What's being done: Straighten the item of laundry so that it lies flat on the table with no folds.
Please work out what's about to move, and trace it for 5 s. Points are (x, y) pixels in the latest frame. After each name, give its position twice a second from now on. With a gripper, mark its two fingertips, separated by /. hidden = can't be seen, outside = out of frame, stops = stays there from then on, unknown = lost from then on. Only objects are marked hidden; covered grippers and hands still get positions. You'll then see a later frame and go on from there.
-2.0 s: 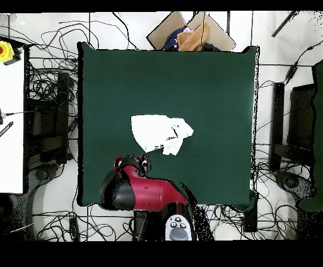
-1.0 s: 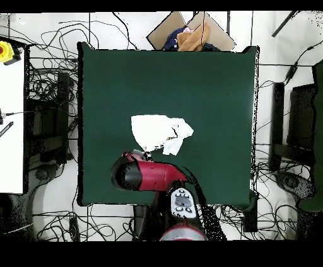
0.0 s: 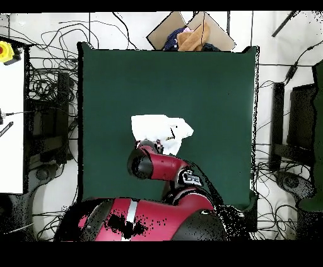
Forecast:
white printed T-shirt: (160, 132) (160, 132) (157, 135) (152, 142) (152, 151) (159, 167) (163, 187) (173, 177) (182, 157) (174, 163) (161, 176)
gripper: (146, 140)/(155, 140) (147, 139)/(152, 139) (148, 140)/(148, 140) (134, 156)/(134, 156) (132, 169)/(132, 169) (159, 184)/(159, 184) (162, 219)/(162, 219) (187, 185)/(187, 185) (186, 153)/(186, 153) (166, 174)/(166, 174) (147, 190)/(147, 190)

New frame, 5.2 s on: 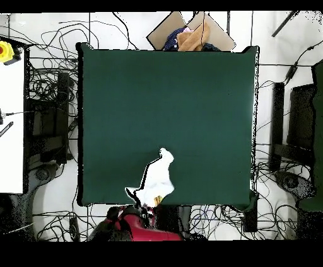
white printed T-shirt: (154, 182) (126, 204) (137, 207) (131, 209) (130, 210) (130, 216) (130, 228) (131, 233) (133, 235) (135, 232) (137, 221)
gripper: (141, 204)/(141, 204) (126, 227)/(126, 227) (120, 230)/(120, 230) (125, 230)/(125, 230) (128, 236)/(128, 236) (122, 251)/(122, 251) (116, 264)/(116, 264) (123, 243)/(123, 243) (129, 227)/(129, 227) (129, 230)/(129, 230) (135, 213)/(135, 213)

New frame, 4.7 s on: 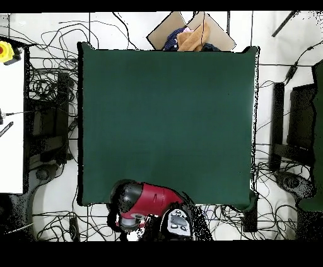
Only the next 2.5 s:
white printed T-shirt: (135, 230) (138, 216) (139, 207) (141, 199) (141, 190) (142, 183)
gripper: (131, 227)/(131, 227) (138, 204)/(138, 204) (143, 186)/(143, 186) (144, 177)/(144, 177) (147, 164)/(147, 164) (151, 147)/(151, 147)

